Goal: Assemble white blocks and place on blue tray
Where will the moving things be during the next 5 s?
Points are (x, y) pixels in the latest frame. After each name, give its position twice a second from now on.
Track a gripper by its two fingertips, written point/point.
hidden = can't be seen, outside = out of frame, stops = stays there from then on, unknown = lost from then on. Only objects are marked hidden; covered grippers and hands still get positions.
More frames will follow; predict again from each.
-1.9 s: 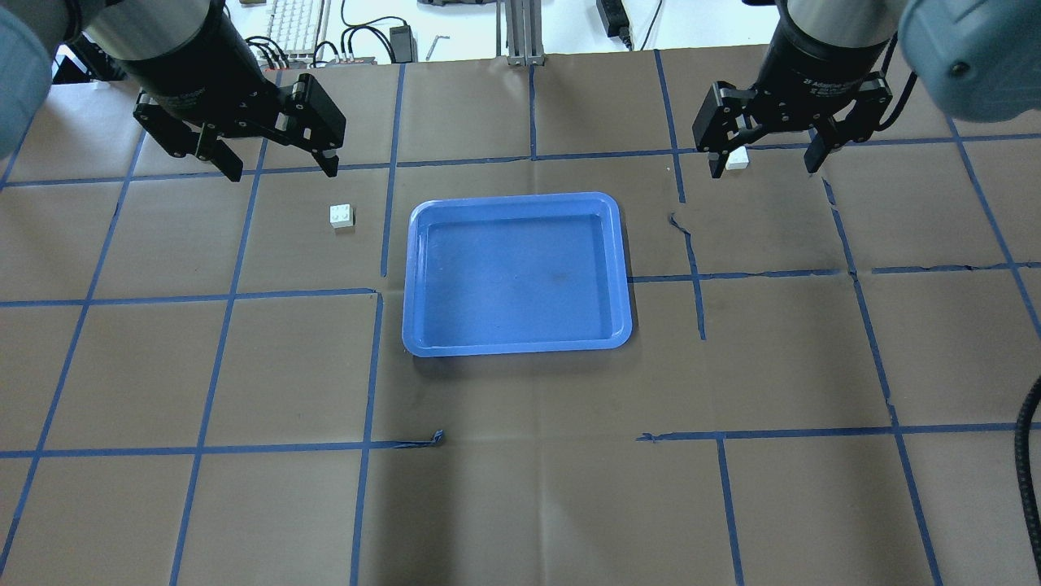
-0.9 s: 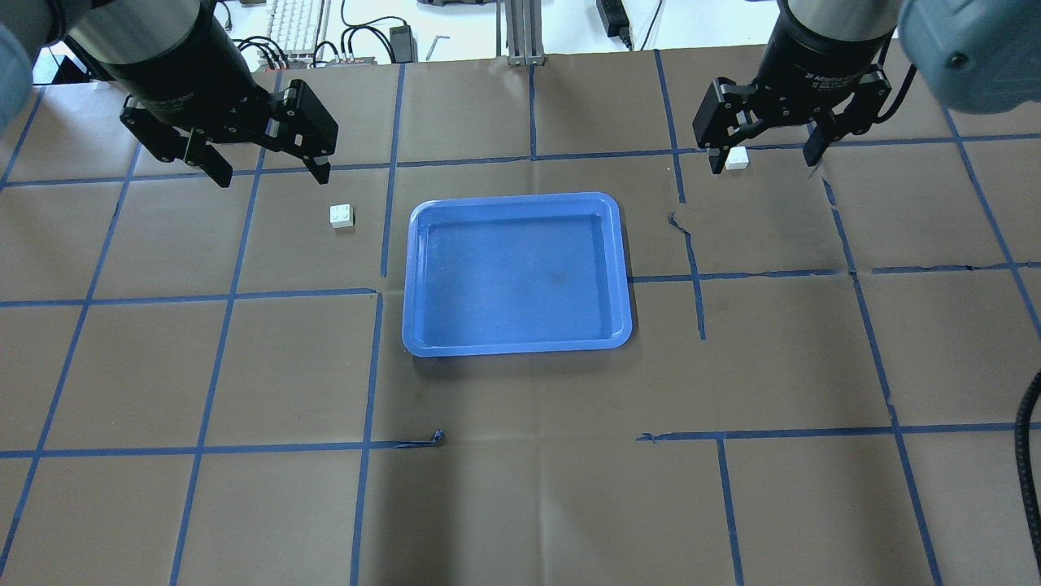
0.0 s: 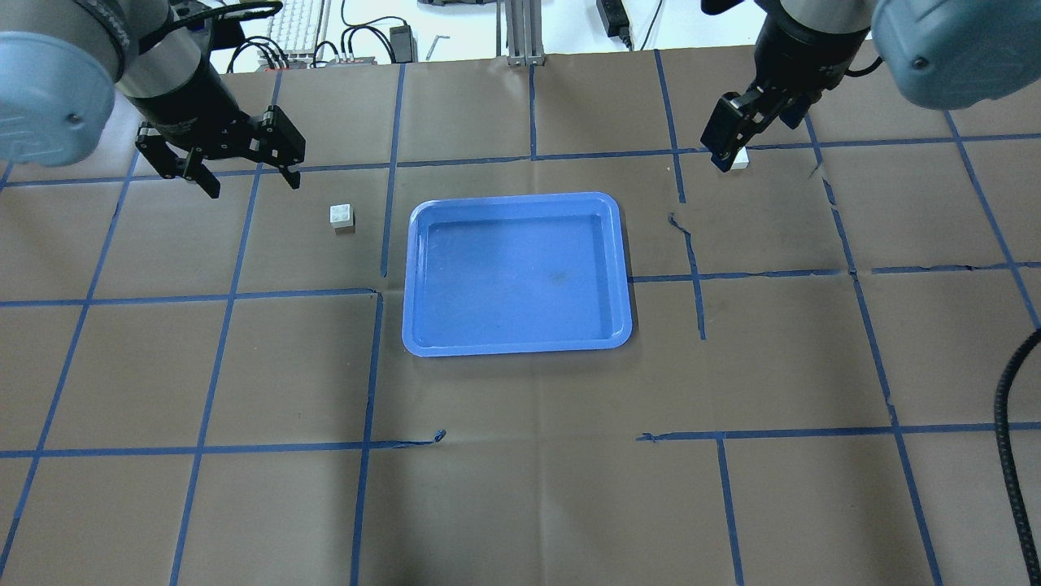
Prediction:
white block: (342, 216) (342, 216) (342, 216) (342, 216) (354, 217) (401, 221) hidden hidden hidden hidden hidden
white block: (735, 158) (735, 158) (735, 158) (735, 158) (735, 158) (735, 158) (735, 158) (735, 158) (737, 153) (741, 143) (744, 138)
robot's left gripper: (220, 191)/(292, 181) (253, 184)/(311, 175) (298, 202)/(349, 196) (311, 212)/(358, 208) (327, 208)/(346, 207) (379, 204)/(397, 211) (450, 228)/(459, 245) (480, 252)/(482, 271) (497, 275)/(497, 295) (501, 273)/(502, 292) (495, 258)/(498, 305)
robot's right gripper: (724, 164)/(784, 123) (767, 150)/(784, 91) (800, 105)/(792, 49) (800, 118)/(787, 69) (771, 139)/(760, 93) (751, 166)/(739, 123) (747, 178)/(735, 136) (741, 172)/(733, 146) (740, 163)/(735, 146) (747, 146)/(742, 129) (747, 145)/(743, 127)

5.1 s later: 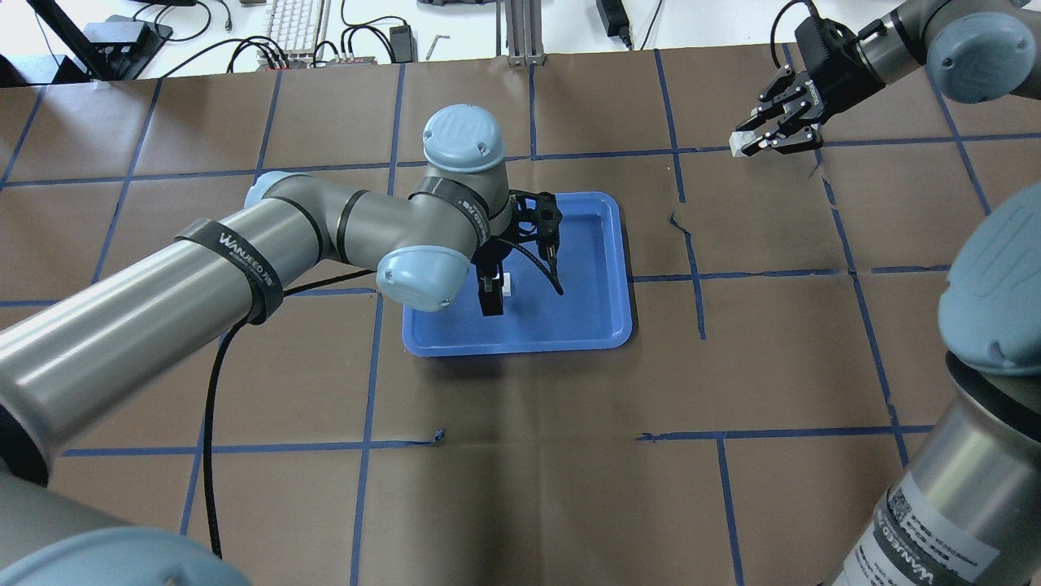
white block: (742, 143) (716, 163) (661, 189) (608, 220) (554, 252) (530, 272) (525, 279) (521, 283) stops
robot's left gripper: (491, 252)/(494, 303) (453, 215)/(457, 276) (347, 207)/(389, 266) (238, 194)/(318, 216) (209, 193)/(299, 191) stops
robot's right gripper: (745, 150)/(741, 132) (713, 174)/(710, 155) (639, 202)/(638, 183) (558, 243)/(559, 223) (529, 273)/(531, 253) (526, 282)/(528, 262) (525, 286)/(527, 267) (518, 292)/(520, 272) stops

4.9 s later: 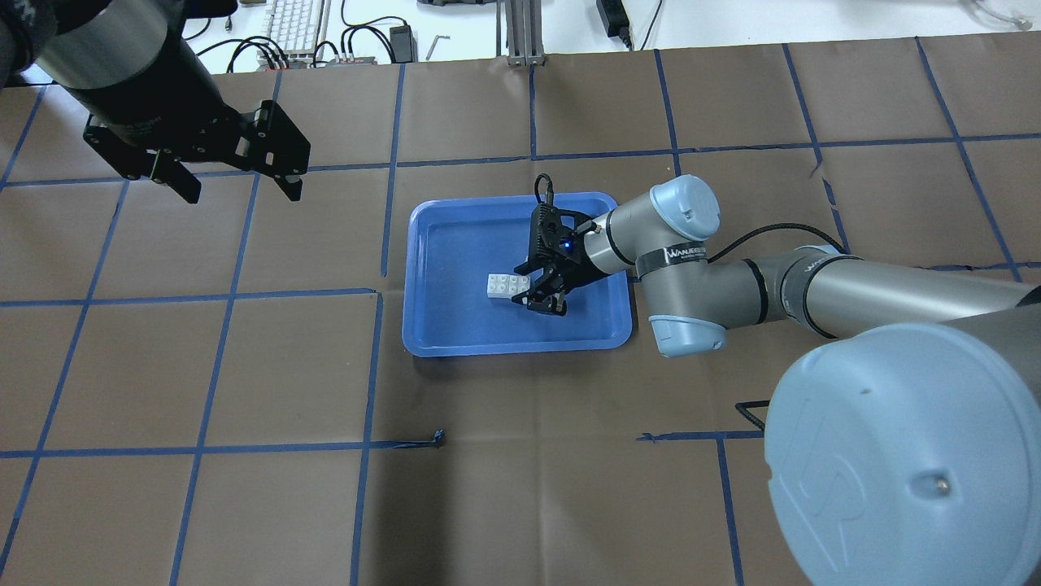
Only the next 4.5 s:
robot's right gripper: (518, 298)/(520, 273) (520, 305)/(524, 255) (520, 277)/(529, 226) (547, 256)/(562, 208) (598, 240)/(633, 201) (652, 225)/(706, 202) (697, 197)/(764, 182) (733, 169)/(816, 159) (729, 190)/(817, 182) (727, 193)/(815, 185)

